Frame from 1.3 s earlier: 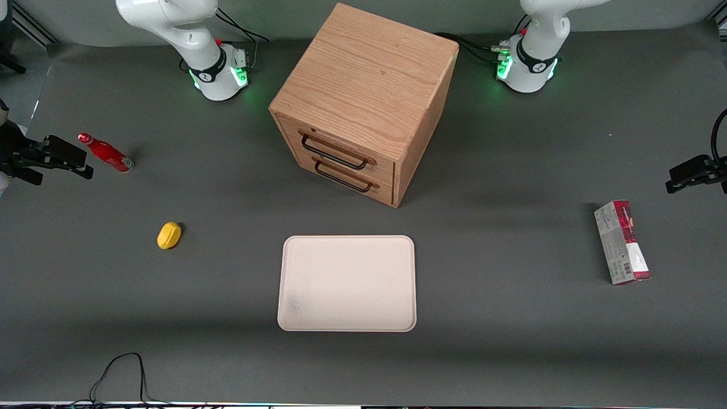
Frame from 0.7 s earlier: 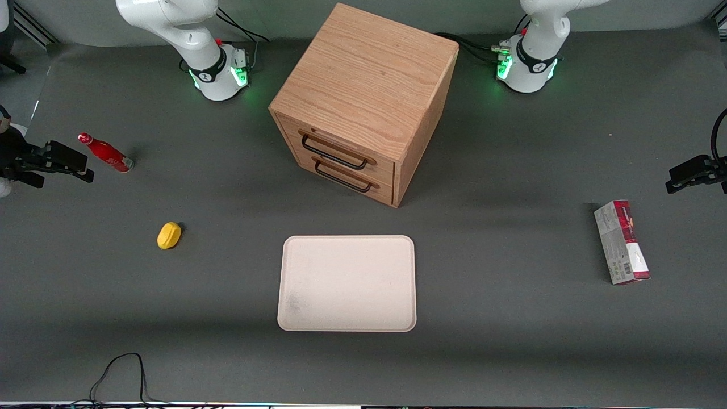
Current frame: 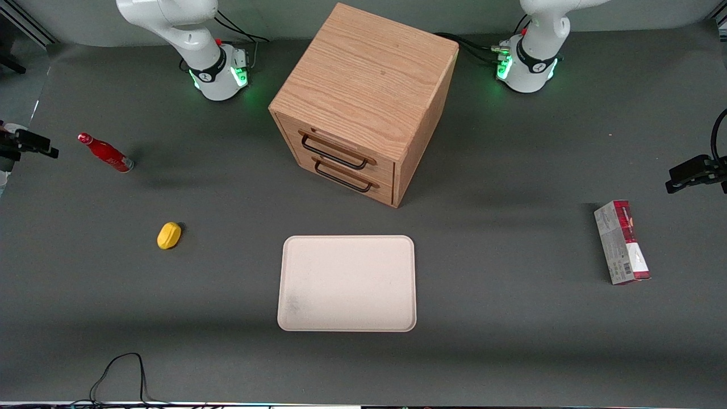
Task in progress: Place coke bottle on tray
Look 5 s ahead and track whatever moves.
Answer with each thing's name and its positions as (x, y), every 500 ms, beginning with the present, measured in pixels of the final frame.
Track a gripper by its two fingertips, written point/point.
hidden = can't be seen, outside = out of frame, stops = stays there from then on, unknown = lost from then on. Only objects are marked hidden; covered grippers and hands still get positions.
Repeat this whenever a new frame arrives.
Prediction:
red coke bottle: (108, 153) (108, 153) (108, 153) (108, 153) (108, 154) (97, 173) (130, 204) (177, 240) (255, 283) (294, 300) (294, 300)
gripper: (23, 159)/(57, 156) (60, 151)/(87, 146) (76, 149)/(103, 145) (84, 149)/(103, 146) (89, 150)/(99, 148) (78, 169)/(90, 168) (68, 192)/(84, 193) (149, 236)/(164, 238) (263, 283)/(277, 285) (278, 295)/(290, 297) (270, 298)/(297, 301)

